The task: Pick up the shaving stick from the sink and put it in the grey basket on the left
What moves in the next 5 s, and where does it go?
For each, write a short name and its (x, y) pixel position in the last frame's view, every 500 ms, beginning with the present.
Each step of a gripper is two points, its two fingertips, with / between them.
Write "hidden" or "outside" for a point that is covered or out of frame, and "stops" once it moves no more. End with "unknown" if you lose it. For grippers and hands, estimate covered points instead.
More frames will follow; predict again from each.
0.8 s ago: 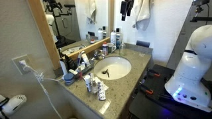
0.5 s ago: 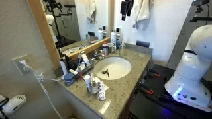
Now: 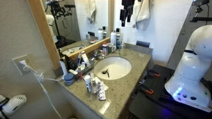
gripper: (128, 22)/(123, 26) (123, 38)/(117, 41) (119, 52)/(112, 54) (115, 60)/(107, 62) (115, 67)/(107, 70) (113, 72)/(106, 74) (112, 75)/(107, 77) (110, 75)/(108, 76) (109, 75)/(108, 75) (108, 74)/(106, 74) (109, 71)/(108, 72)

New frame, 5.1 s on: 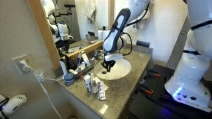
black shaving razor: (107, 69) (105, 65) (97, 61) (94, 64) (92, 64) (91, 63) (89, 63) (86, 64) (85, 65) (85, 66) (85, 67)
gripper: (109, 71)/(108, 71) (107, 67)/(106, 67) (100, 62)/(99, 63) (97, 65)/(96, 65) (94, 63)/(94, 64) (93, 61)/(93, 62) (91, 62)/(91, 63) (88, 62)/(88, 63) (87, 60)/(88, 64) (89, 55)/(87, 62) (92, 53)/(87, 59)

